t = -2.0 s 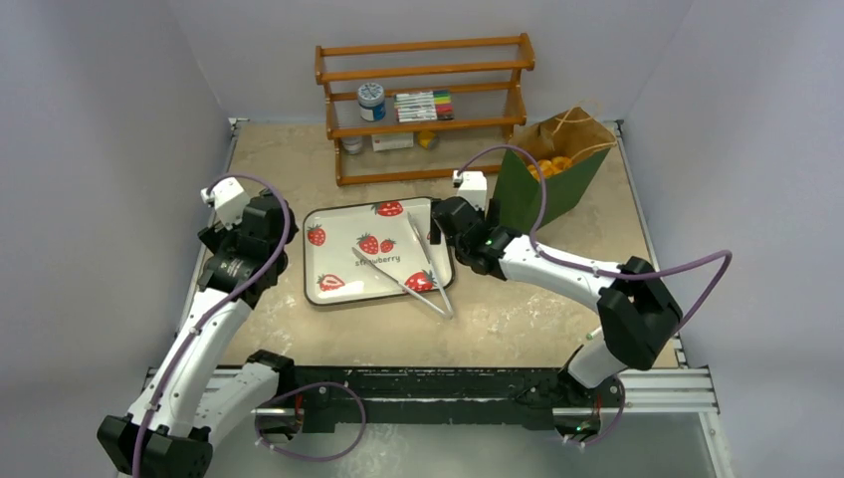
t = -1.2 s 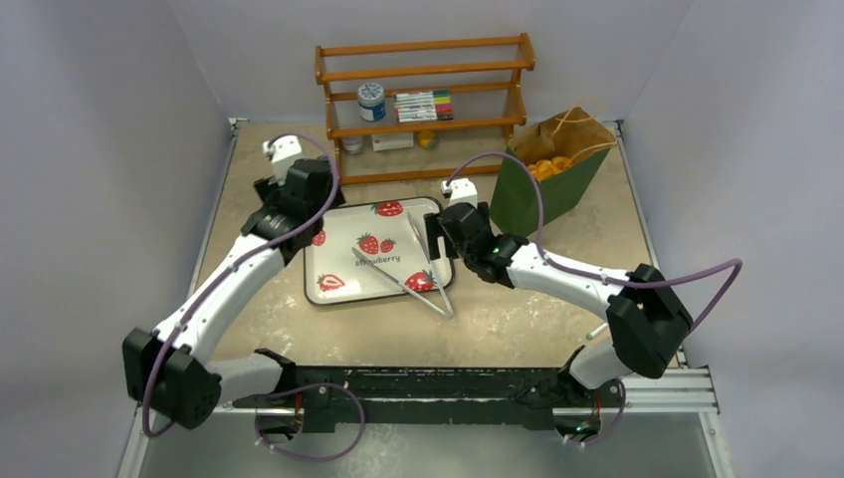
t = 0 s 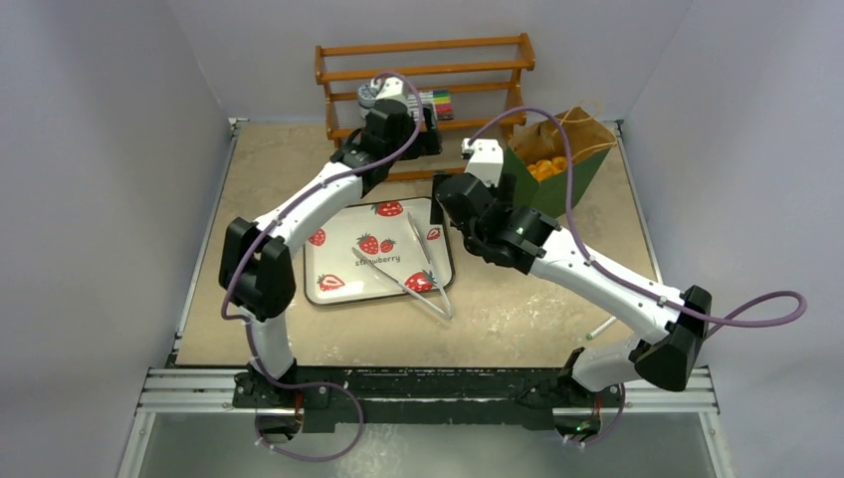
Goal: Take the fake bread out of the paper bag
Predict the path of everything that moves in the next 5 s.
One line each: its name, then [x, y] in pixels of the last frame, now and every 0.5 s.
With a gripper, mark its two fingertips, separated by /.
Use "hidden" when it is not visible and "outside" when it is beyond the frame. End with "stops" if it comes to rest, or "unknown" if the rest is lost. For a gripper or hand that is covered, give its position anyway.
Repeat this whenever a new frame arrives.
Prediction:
green paper bag: [550, 174] [550, 174] [550, 174] [550, 174] [550, 174] [550, 174] [552, 177] [529, 181] [513, 171] [508, 152] [486, 159]
white strawberry tray: [377, 250] [377, 250] [377, 250] [377, 250] [377, 250] [377, 250] [377, 250] [381, 249] [400, 249] [430, 254] [466, 260]
metal tongs: [414, 271] [414, 271] [414, 271] [414, 271] [414, 271] [414, 271] [414, 271] [418, 271] [434, 275] [463, 283] [503, 287]
robot's left gripper: [403, 141]/[440, 137] [378, 149]/[414, 140] [363, 172]/[398, 162] [346, 174]/[381, 160] [311, 203]/[344, 181] [266, 255]/[282, 226] [279, 276]/[284, 265] [293, 277]/[298, 267] [315, 259]/[321, 249] [349, 258]/[356, 250] [381, 280]/[390, 273]
robot's right gripper: [443, 200]/[488, 200] [463, 177]/[508, 174] [502, 146]/[547, 147] [497, 152]/[541, 149] [505, 161]/[543, 159] [514, 165]/[526, 164] [522, 156]/[522, 156] [528, 124]/[528, 124] [523, 105]/[523, 105] [512, 86]/[512, 86] [496, 89]/[496, 89]

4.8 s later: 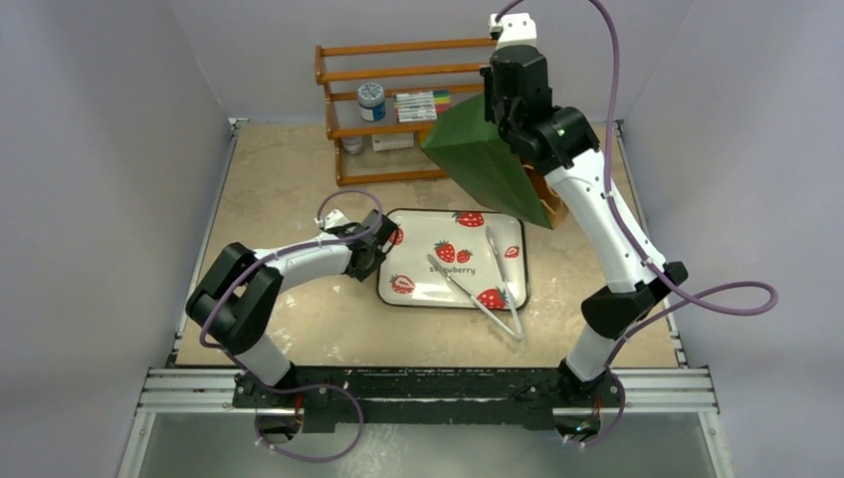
green paper bag: [491, 158] [477, 160] [473, 156] [405, 192] [371, 193] [355, 188] [344, 201] [348, 217] [351, 229] stops
white strawberry tray: [452, 259] [494, 262] [508, 262] stops
metal tongs: [488, 288] [533, 285] [549, 283] stops
robot's left gripper: [368, 271]/[376, 264] [408, 283]/[417, 277] [409, 289]/[427, 277] [356, 266]/[377, 243] [317, 261]/[335, 231] [307, 254]/[324, 223] [284, 262]/[300, 230] [274, 248]/[291, 216] [283, 232]/[301, 196] [314, 225]/[348, 199] [330, 236]/[369, 221]
robot's right gripper: [501, 91]/[501, 91] [482, 90]/[482, 90] [461, 94]/[461, 94] [388, 129]/[388, 129] [348, 146]/[348, 146] [323, 123]/[323, 123] [326, 233]/[330, 228] [310, 242]/[332, 225] [328, 262]/[358, 241] [365, 268]/[402, 256] [432, 281]/[469, 287]

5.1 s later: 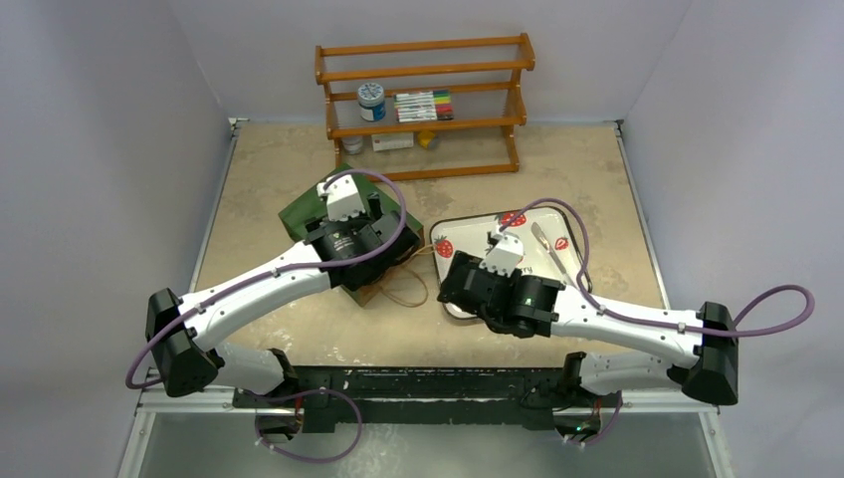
white strawberry tray: [509, 261] [509, 261] [509, 261] [509, 261] [508, 260] [503, 249] [499, 241] stops
metal tongs: [551, 283] [551, 283] [551, 283] [551, 283] [550, 283] [541, 276] [535, 270] stops
robot's left gripper: [331, 237]/[370, 222] [337, 241]/[375, 226] [327, 234]/[365, 218] [328, 232]/[366, 220] [332, 237]/[371, 229] [336, 236]/[376, 229] [357, 240]/[398, 241] [362, 248]/[400, 256] [359, 241]/[396, 248] [357, 241]/[392, 245] [354, 236]/[355, 236]
robot's right gripper: [445, 284]/[481, 293] [481, 252]/[514, 267] [472, 215]/[487, 223] [474, 221]/[477, 222] [479, 220]/[485, 225] [482, 205]/[489, 210] [479, 195]/[486, 200] [479, 194]/[486, 200] [478, 193]/[486, 199] [478, 193]/[486, 199] [477, 199]/[492, 209]

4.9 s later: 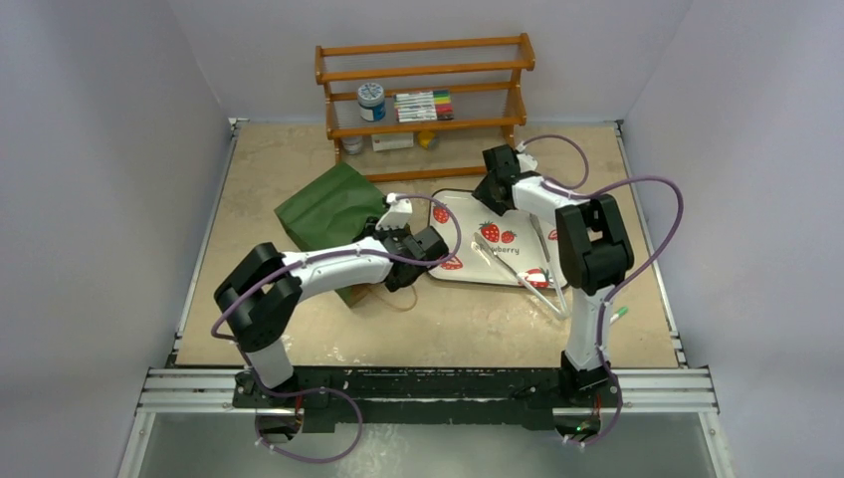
green paper bag: [344, 232] [338, 230] [337, 228] [335, 226] [331, 225] stops
orange fake bread: hidden [351, 268] [349, 264] [347, 260] [344, 257] [341, 257] [340, 257] [339, 260] [339, 260] [343, 254] [340, 249]
metal tongs: [534, 268] [534, 268] [534, 268] [532, 270] [520, 271] [485, 253] [481, 237] [494, 234] stops
robot's left gripper: [355, 239]/[361, 239] [347, 228]/[348, 228] [347, 221]/[348, 221] [336, 214]/[337, 214] [330, 213]/[332, 213] [325, 215]/[326, 214] [325, 215]/[326, 215] [325, 218]/[326, 217] [326, 218]/[327, 218] [329, 212]/[330, 212] [325, 207]/[326, 207]
robot's right gripper: [479, 198]/[491, 207] [470, 198]/[494, 209] [474, 234]/[500, 240] [479, 245]/[498, 248] [483, 237]/[486, 237] [464, 205]/[465, 205] [449, 192]/[450, 192] [426, 198]/[450, 188] [441, 199]/[475, 193] [465, 240]/[502, 235] [486, 238]/[522, 237]

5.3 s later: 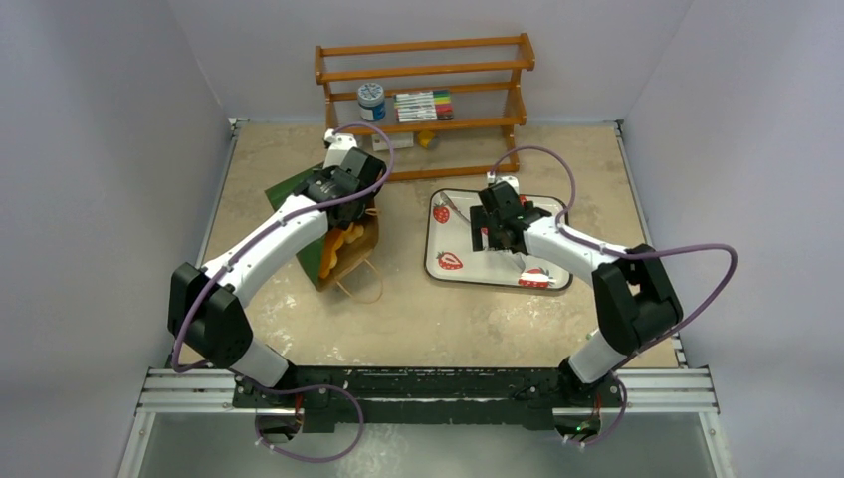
orange fake bread: [338, 246] [340, 244] [342, 242] [341, 241] [339, 239] [339, 239] [339, 239] [338, 238] [328, 240] [321, 242] [320, 243]
metal tongs: [496, 234] [496, 234] [494, 233] [489, 231] [484, 224] [469, 227] [456, 237] [445, 250] [424, 267] [403, 280] [387, 287]
robot's right gripper: [483, 242]/[520, 239] [483, 243]/[518, 238] [485, 247]/[519, 241] [481, 242]/[509, 237] [481, 236]/[504, 233] [468, 233]/[488, 231] [459, 248]/[477, 246] [447, 267]/[465, 264] [422, 295]/[440, 291] [409, 306]/[429, 303] [382, 307]/[405, 301]

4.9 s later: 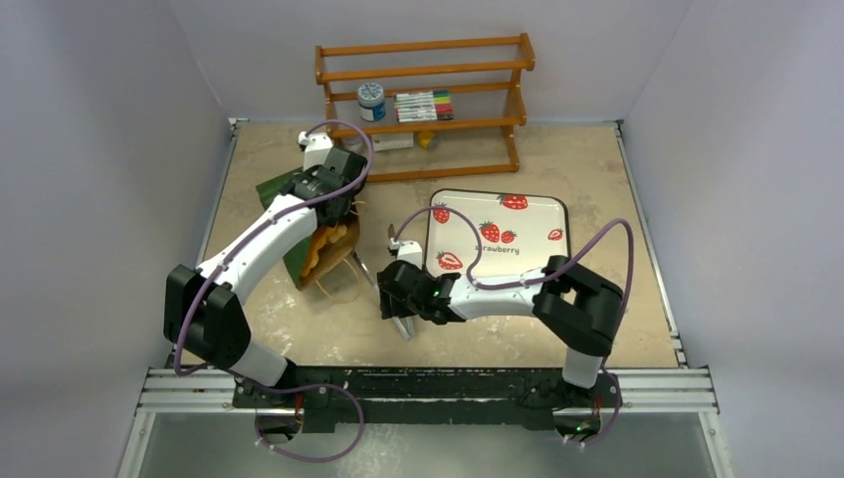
green paper bag: [309, 224] [306, 223] [303, 222] [291, 215] [292, 222] [293, 222] [296, 222] stops
metal tongs: [388, 287] [380, 287] [375, 280] [383, 278] [395, 287] [410, 306] [416, 308] [416, 301] [408, 290] [381, 285] [367, 271]
robot's left gripper: [312, 204]/[313, 204] [309, 203]/[310, 202] [305, 202]/[306, 202] [294, 205]/[296, 205] [297, 207]/[299, 207] [301, 208]/[302, 208] [304, 209]/[305, 209] [303, 211]/[305, 211] [306, 214]/[307, 214] stops
robot's right gripper: [384, 308]/[406, 303] [378, 304]/[405, 298] [374, 295]/[399, 290] [384, 293]/[387, 292] [398, 303]/[402, 302] [408, 325]/[420, 321] [413, 321]/[424, 316] [424, 317]/[435, 313] [416, 304]/[427, 300] [385, 296]/[396, 293] [371, 281]/[381, 279]

